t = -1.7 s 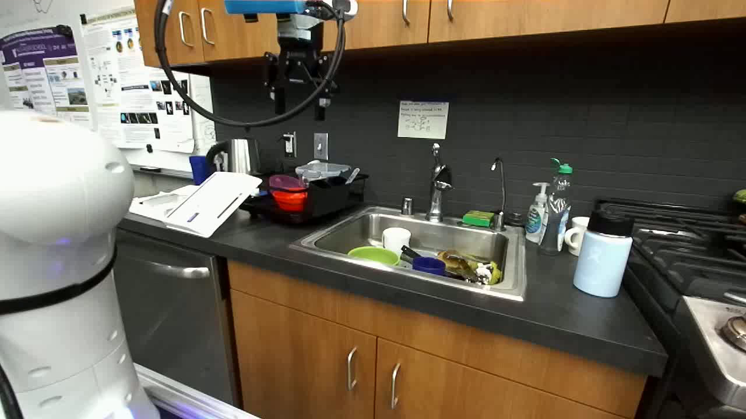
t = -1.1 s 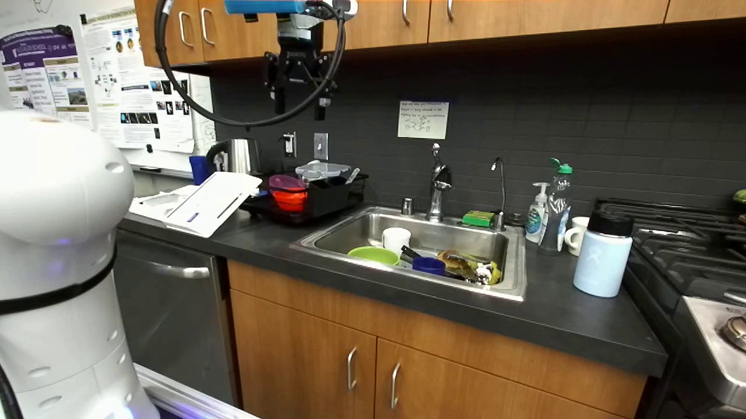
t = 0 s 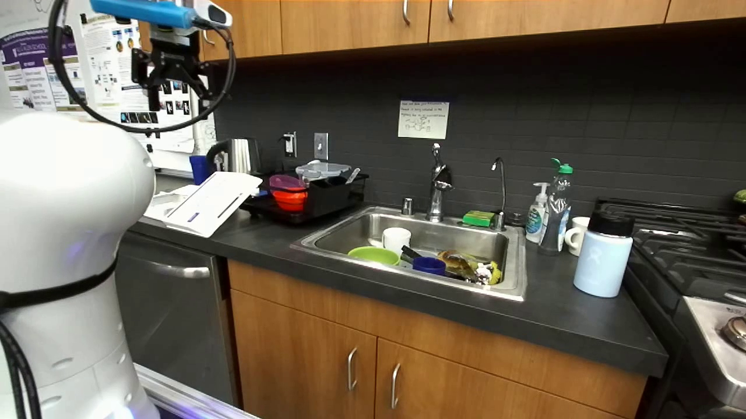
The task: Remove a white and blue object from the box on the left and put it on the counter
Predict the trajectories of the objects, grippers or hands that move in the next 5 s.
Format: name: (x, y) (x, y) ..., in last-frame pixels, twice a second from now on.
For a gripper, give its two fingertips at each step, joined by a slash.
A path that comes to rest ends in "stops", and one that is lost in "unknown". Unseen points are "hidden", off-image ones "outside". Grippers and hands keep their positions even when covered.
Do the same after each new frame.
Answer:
gripper: (202, 123)/(157, 115) (158, 137)/(109, 131) (129, 165)/(77, 163) (127, 184)/(77, 185) (113, 184)/(63, 187) (95, 187)/(44, 188) (80, 184)/(29, 186) (82, 180)/(33, 182) (81, 179)/(31, 180) (83, 174)/(36, 179) (98, 179)/(57, 187)

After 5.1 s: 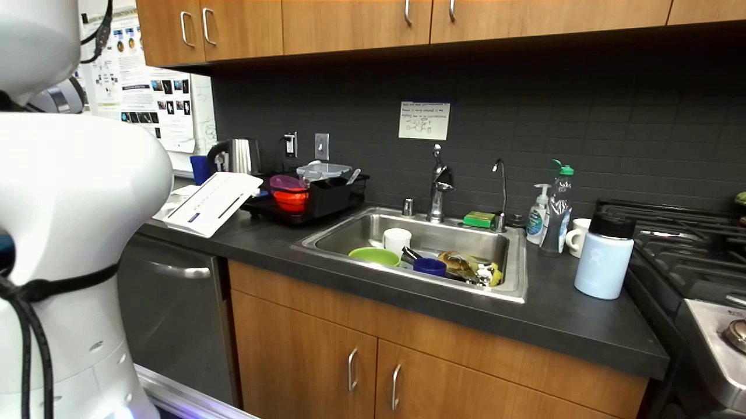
gripper: (99, 178)/(59, 187) (119, 165)/(83, 169) (141, 170)/(113, 169) (134, 177)/(110, 172) (123, 175)/(98, 171) (142, 187)/(119, 182) (144, 190)/(122, 185) (151, 194)/(130, 189) (160, 191)/(138, 186) (168, 194)/(146, 189) (169, 195)/(147, 191)

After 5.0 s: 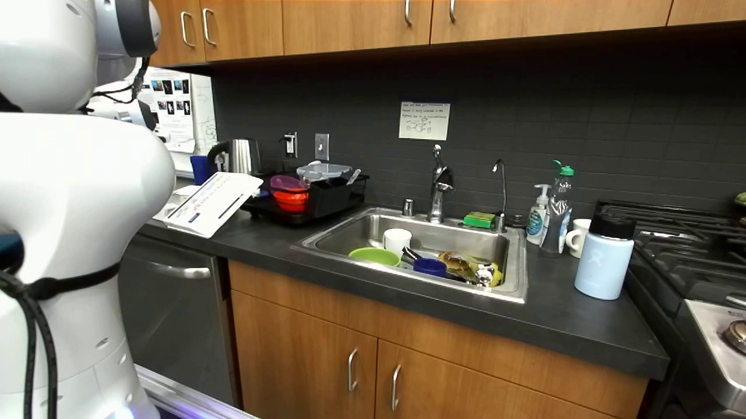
white and blue packet: (159, 204) (159, 204) (159, 204) (159, 204) (158, 203) (157, 201) hidden hidden hidden (182, 151) (191, 161)
gripper: (169, 195)/(147, 191) (172, 198)/(149, 194) (169, 201)/(154, 198) (161, 198)/(159, 198) (159, 196)/(158, 196) (144, 190)/(144, 190) (131, 173)/(130, 173) (119, 162)/(118, 162) (129, 136)/(128, 136) (191, 141)/(190, 141) (212, 159)/(211, 159)

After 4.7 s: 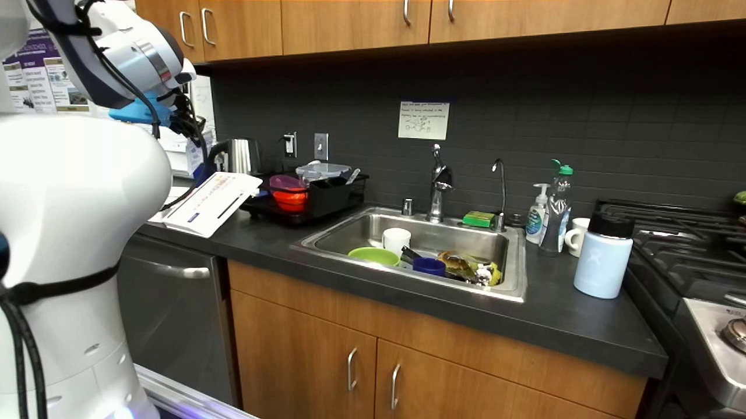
white and blue packet: (182, 151) (196, 166) (210, 181) (222, 197) (223, 213) (235, 212) (243, 213) (249, 216) (254, 218) (258, 225) (259, 230)
gripper: (200, 146)/(200, 146) (219, 166)/(218, 166) (232, 178)/(232, 178) (225, 191)/(224, 191) (224, 206)/(224, 206) (236, 204)/(236, 204) (244, 208)/(244, 208) (254, 215)/(253, 214) (260, 218)/(260, 218) (263, 224)/(255, 221) (264, 224)/(246, 220)

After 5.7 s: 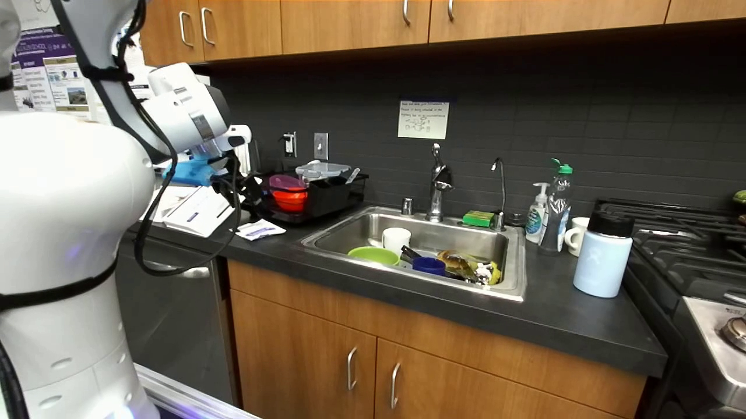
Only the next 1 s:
gripper: (260, 212)/(237, 208) (207, 195)/(173, 194) (200, 192)/(165, 190)

